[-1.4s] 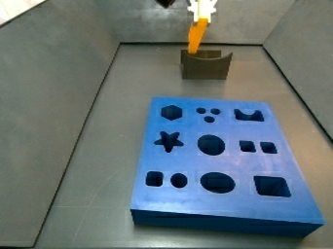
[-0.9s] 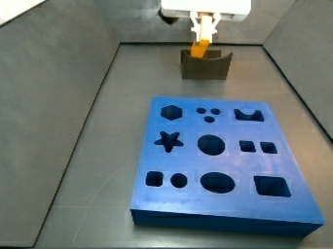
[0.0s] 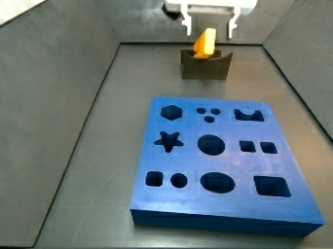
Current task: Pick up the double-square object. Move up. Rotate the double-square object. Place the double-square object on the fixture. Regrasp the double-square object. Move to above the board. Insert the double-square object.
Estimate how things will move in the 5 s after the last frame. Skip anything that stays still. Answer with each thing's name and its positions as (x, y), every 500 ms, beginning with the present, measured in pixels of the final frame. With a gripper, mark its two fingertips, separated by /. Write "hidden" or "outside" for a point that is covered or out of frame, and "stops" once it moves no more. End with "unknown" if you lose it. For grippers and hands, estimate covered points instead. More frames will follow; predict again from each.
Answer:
gripper: (229, 39)/(193, 37) (234, 15)/(196, 13) outside outside outside outside outside outside outside (236, 1)/outside (231, 25)/(196, 25)

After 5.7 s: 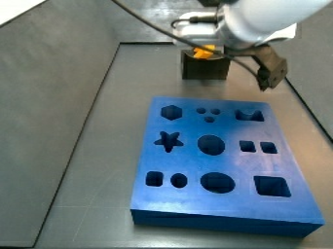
yellow double-square object: (206, 45) (207, 36) (205, 12) (203, 1) hidden hidden (178, 1) (165, 2) (166, 4) (184, 7) (205, 18)
gripper: (227, 50)/(194, 50) (217, 38)/(203, 37) (217, 13)/(201, 12) outside outside outside outside outside outside outside outside

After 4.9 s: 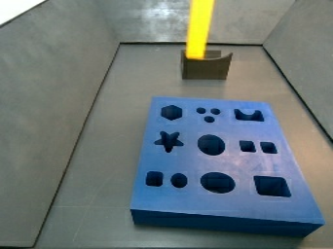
yellow double-square object: (200, 15) (222, 31) (234, 44) (250, 53) (263, 55) (275, 57) (282, 58) (285, 57) (284, 61) (282, 68) (287, 76)
gripper: outside outside outside (279, 15)/(241, 14) (295, 19)/(257, 19) (307, 22)/(269, 22) (314, 23)/(274, 23) (317, 22)/(276, 21) (320, 24)/(278, 22) (315, 40)/(274, 35) (321, 53)/(280, 46)

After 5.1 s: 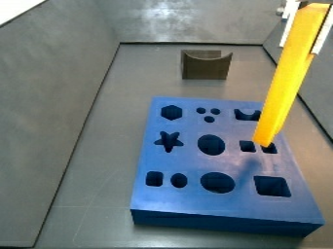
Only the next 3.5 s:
yellow double-square object: (289, 77) (290, 78) (291, 81) (288, 85) (286, 91) (285, 95) (284, 97) (284, 99)
gripper: (322, 54)/(282, 47) (322, 55)/(285, 47) (314, 58)/(286, 48) (302, 62)/(287, 51) (294, 71)/(282, 60) (296, 77)/(284, 66) (294, 81)/(283, 69) (291, 84)/(280, 72)

